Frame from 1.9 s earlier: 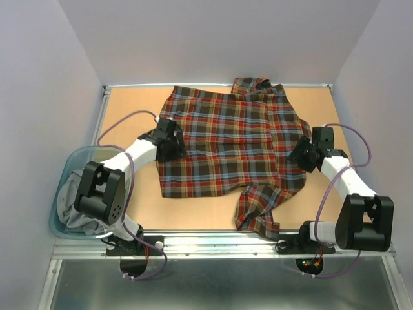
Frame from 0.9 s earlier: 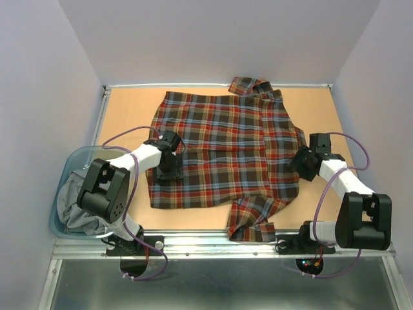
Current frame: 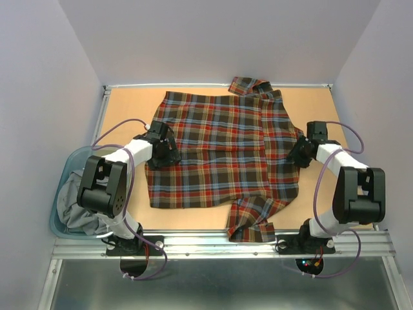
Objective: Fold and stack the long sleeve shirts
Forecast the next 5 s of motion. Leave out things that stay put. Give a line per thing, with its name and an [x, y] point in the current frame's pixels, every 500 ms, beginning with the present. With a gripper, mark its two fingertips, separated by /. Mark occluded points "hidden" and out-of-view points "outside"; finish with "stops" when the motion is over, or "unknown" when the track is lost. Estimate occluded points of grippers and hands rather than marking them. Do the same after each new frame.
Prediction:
plaid long sleeve shirt: [228, 156] [230, 150] [231, 150] [231, 150] [231, 150] [232, 150] [232, 150] [232, 149] [233, 146] [236, 138] [238, 133]
robot's left gripper: [161, 168]/[177, 162] [163, 161]/[179, 156] [154, 166]/[171, 160] [151, 196]/[167, 189] [157, 196]/[167, 192] [162, 194]/[162, 194] [162, 190]/[162, 190] [160, 187]/[160, 187] [153, 182]/[153, 182] [153, 164]/[153, 164] [156, 141]/[156, 141]
robot's right gripper: [289, 159]/[296, 164] [292, 150]/[299, 155] [295, 137]/[310, 148] [292, 159]/[308, 171] [292, 161]/[308, 173] [293, 169]/[308, 179] [291, 180]/[303, 189] [296, 185]/[297, 186] [302, 181]/[302, 181] [307, 155]/[307, 155] [302, 137]/[302, 137]

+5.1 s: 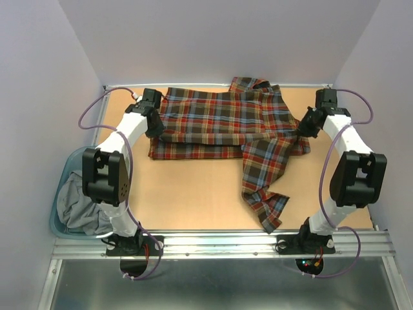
robot's left gripper: [157, 135]/[157, 135] [159, 130]/[159, 130] [150, 129]/[165, 124] [156, 145]/[166, 140] [165, 148]/[170, 145] [156, 154]/[160, 151] [151, 154]/[163, 147] [157, 144]/[176, 139] [152, 146]/[171, 143] stops
robot's right gripper: [300, 134]/[300, 134] [295, 136]/[295, 136] [294, 130]/[304, 135] [301, 142]/[305, 146] [294, 145]/[296, 147] [300, 151]/[301, 153] [306, 149]/[308, 153] [283, 159]/[295, 167] [278, 187]/[293, 195] [275, 202]/[286, 207] [275, 167]/[275, 167]

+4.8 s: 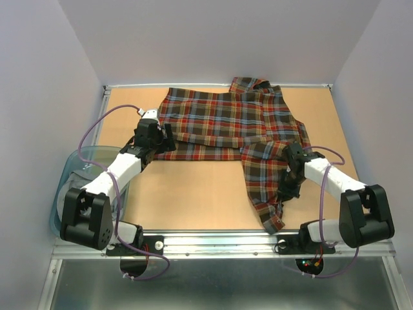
plaid long sleeve shirt: [239, 132] [236, 127] [233, 124] [232, 122] stops
robot's left gripper: [154, 145]/[172, 143] [153, 142]/[172, 139] [154, 144]/[173, 141] [158, 148]/[176, 144] [160, 147]/[178, 142] [162, 146]/[180, 141] [166, 146]/[183, 140] [188, 142]/[205, 140] [194, 139]/[199, 139] [181, 124]/[183, 125] [162, 136]/[179, 144]
robot's right gripper: [279, 201]/[279, 201] [267, 121]/[267, 121] [255, 74]/[255, 74] [251, 69]/[251, 69] [249, 92]/[249, 92] [215, 110]/[216, 111] [201, 119]/[213, 128] [247, 124]/[260, 131] [251, 131]/[264, 137] [253, 134]/[268, 140] [254, 136]/[269, 141]

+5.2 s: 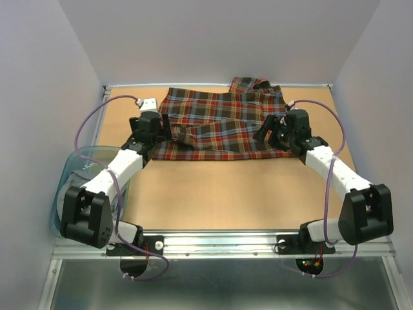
robot's left gripper: [146, 133]/[166, 131] [169, 148]/[182, 136] [175, 140]/[182, 131] [177, 138]/[177, 138] [169, 127]/[170, 127] [148, 128]/[166, 124] [170, 135]/[181, 132] [166, 145]/[176, 141] [163, 141]/[176, 135] [168, 150]/[173, 148] [164, 151]/[168, 149]
robot's right gripper: [254, 136]/[269, 142] [254, 137]/[269, 143] [255, 139]/[271, 144] [256, 139]/[271, 144] [257, 139]/[272, 143] [262, 140]/[277, 145] [255, 139]/[262, 142] [282, 143]/[286, 148] [251, 131]/[257, 135] [200, 145]/[203, 147] [205, 156]/[207, 156]

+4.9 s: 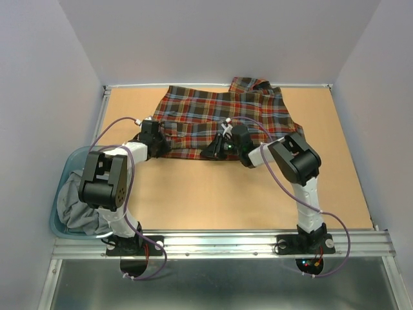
plaid long sleeve shirt: [228, 123] [229, 123] [229, 123] [229, 123] [228, 123] [228, 127] [230, 142] stops
robot's left gripper: [166, 152]/[170, 149] [163, 151]/[166, 149] [163, 151]/[166, 149] [153, 152]/[165, 145] [164, 131]/[178, 126] [168, 146]/[181, 143] [159, 166]/[176, 163] [212, 139]/[220, 139] [211, 154]/[217, 153] [208, 154]/[213, 152] [208, 154]/[213, 152]
robot's right gripper: [200, 154]/[202, 155] [238, 153]/[239, 154] [285, 155]/[286, 157] [300, 148]/[302, 151] [267, 128]/[277, 131] [265, 147]/[275, 150] [271, 166]/[282, 171] [250, 136]/[251, 137] [252, 162]/[252, 162] [282, 168]/[282, 168] [257, 142]/[257, 142]

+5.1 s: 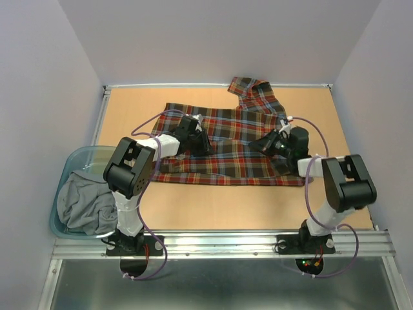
plaid long sleeve shirt: [230, 143] [230, 143] [239, 145] [239, 145] [236, 149] [234, 152] stops
robot's left gripper: [208, 154]/[213, 153] [207, 154]/[213, 153] [203, 156]/[212, 154] [182, 153]/[199, 151] [173, 166]/[190, 165] [157, 138]/[175, 134] [155, 120]/[169, 114] [159, 117]/[172, 113] [162, 116]/[174, 115] [163, 114]/[171, 116] [167, 117]/[175, 119]
robot's right gripper: [249, 143]/[250, 143] [249, 150]/[249, 150] [266, 148]/[267, 149] [264, 144]/[273, 147] [263, 166]/[274, 169] [266, 134]/[283, 136] [277, 119]/[293, 122] [278, 119]/[293, 121] [278, 118]/[293, 121] [278, 121]/[293, 124] [278, 121]/[293, 124]

